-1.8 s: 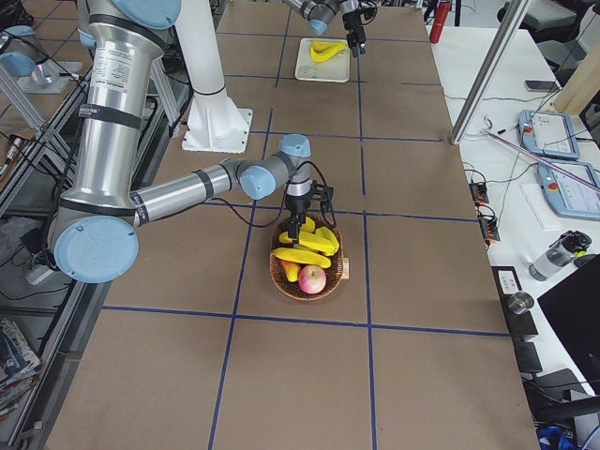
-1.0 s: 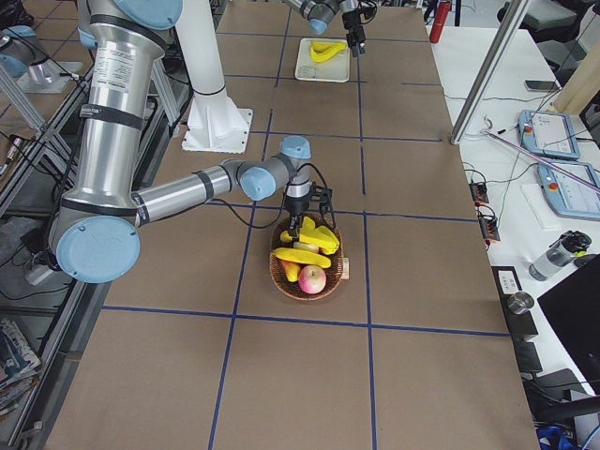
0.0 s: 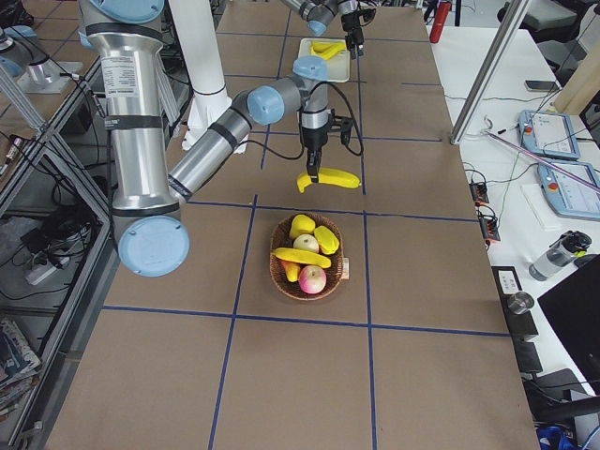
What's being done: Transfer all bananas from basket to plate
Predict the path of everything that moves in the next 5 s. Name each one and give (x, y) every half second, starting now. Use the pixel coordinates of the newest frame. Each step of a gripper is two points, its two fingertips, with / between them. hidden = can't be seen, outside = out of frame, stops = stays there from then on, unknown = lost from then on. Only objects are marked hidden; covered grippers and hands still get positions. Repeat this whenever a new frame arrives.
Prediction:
yellow banana with hooked stem: (329, 178) (324, 145) (319, 111) (315, 96) (311, 88) (309, 85) (307, 84) (307, 84) (314, 85) (319, 83) (322, 75)
robot's left gripper: (350, 62)/(357, 59) (349, 66)/(358, 60) (341, 74)/(351, 64) (330, 82)/(340, 71) (320, 88)/(330, 77) (312, 94)/(321, 84) (311, 93)/(317, 85) (310, 89)/(312, 85) (314, 93)/(316, 90) (322, 85)/(324, 85) (325, 72)/(326, 74)
robot's right gripper: (317, 172)/(315, 180) (320, 121)/(320, 129) (307, 99)/(307, 107) (301, 89)/(301, 97) (300, 85)/(301, 94) (298, 82)/(299, 90) (297, 81)/(299, 90) (297, 73)/(298, 92) (296, 66)/(297, 87) (299, 69)/(300, 92) (305, 83)/(305, 105)

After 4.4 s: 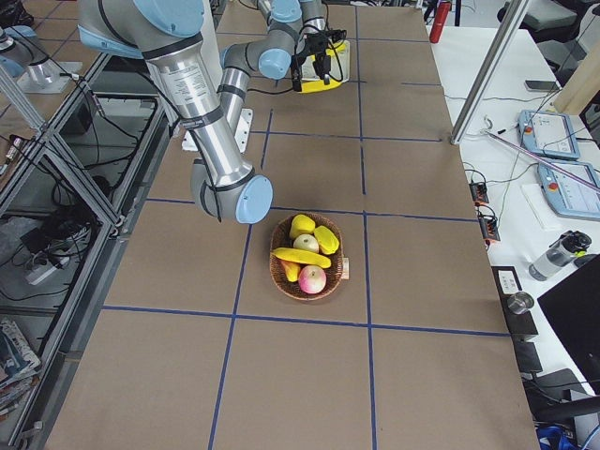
yellow banana with hooked stem: (319, 85) (321, 77) (324, 68) (326, 61) stops
robot's left gripper: (321, 89)/(324, 88) (324, 75)/(326, 77) (325, 66)/(326, 69) (326, 66)/(328, 69) (328, 62)/(330, 65) (329, 56)/(332, 61) (326, 49)/(332, 55) (330, 46)/(337, 52) stops
robot's right gripper: (298, 68)/(299, 90) (304, 79)/(303, 101) (309, 87)/(308, 109) (309, 88)/(308, 109) (309, 87)/(308, 109) (309, 87)/(308, 109) (307, 105)/(305, 126) (304, 137)/(305, 158) (301, 180)/(302, 204) (303, 228)/(301, 255) (299, 240)/(295, 267)

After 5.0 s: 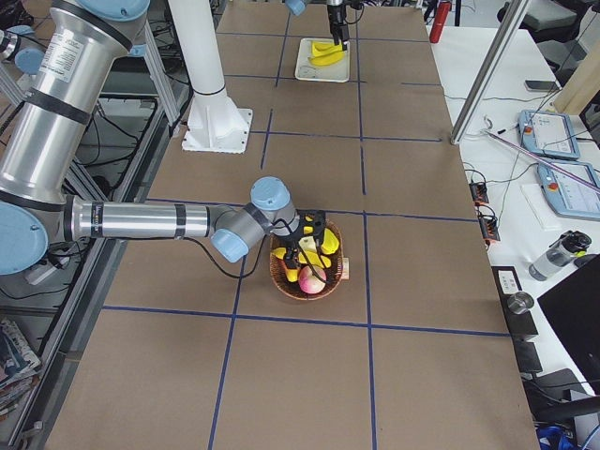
long yellow banana: (302, 256) (302, 256) (304, 254) (312, 248) (320, 240) (344, 192) (366, 145) (353, 125) (340, 104) (334, 94) (333, 92)
robot's left gripper: (333, 49)/(340, 54) (333, 49)/(340, 53) (333, 49)/(340, 53) (333, 49)/(340, 53) (333, 48)/(340, 53) (333, 49)/(340, 53) (331, 56)/(338, 59) (331, 66)/(338, 67) (334, 79)/(342, 76) (337, 86)/(346, 80) (332, 94)/(341, 88)
robot's right gripper: (300, 239)/(296, 266) (291, 245)/(287, 271) (287, 245)/(285, 268) (289, 243)/(288, 255) (301, 232)/(299, 244) (338, 188)/(337, 200) (351, 140)/(351, 150) (331, 110)/(331, 119) (322, 96)/(322, 104) (318, 89)/(318, 98) (316, 86)/(316, 95)

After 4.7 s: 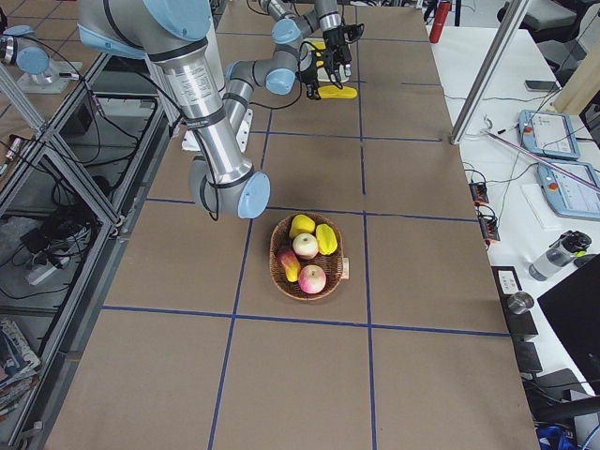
long yellow banana: (333, 92) (333, 92) (333, 92) (333, 93) (336, 89) (339, 84) (338, 78) (334, 70) (330, 67) (328, 71) (328, 71)
robot's left gripper: (337, 88)/(346, 83) (330, 95)/(339, 90) (331, 98)/(336, 95) (334, 97)/(337, 95) (337, 96)/(340, 95) (341, 90)/(344, 91) (334, 73)/(337, 75) (328, 67)/(329, 70) (327, 67)/(329, 70) (325, 56)/(329, 65) (335, 30)/(337, 39)
robot's right gripper: (316, 88)/(317, 96) (316, 86)/(316, 95) (316, 85)/(316, 94) (313, 80)/(314, 95) (310, 72)/(311, 93) (307, 74)/(308, 94) (308, 79)/(308, 100) (308, 82)/(309, 103) (308, 83)/(309, 103) (312, 90)/(312, 110) (323, 121)/(326, 140)

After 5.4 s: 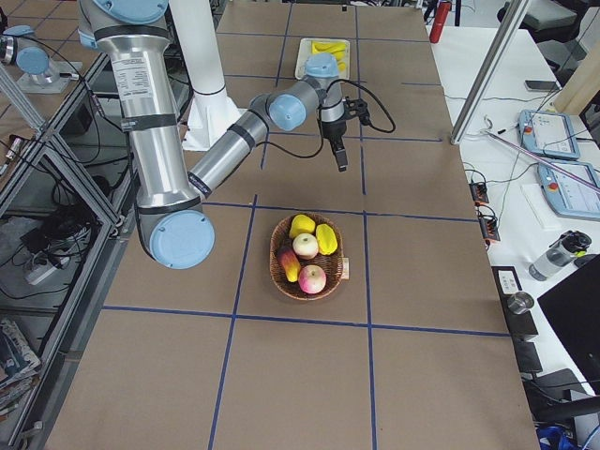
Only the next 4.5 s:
robot's left gripper: (339, 7)/(339, 16) outside outside outside stops
robot's right gripper: (335, 150)/(342, 169) (349, 196)/(359, 221) (348, 265)/(359, 297) (341, 287)/(351, 321) (336, 295)/(343, 331) (323, 304)/(323, 340) (321, 304)/(319, 341) (317, 307)/(315, 343) stops

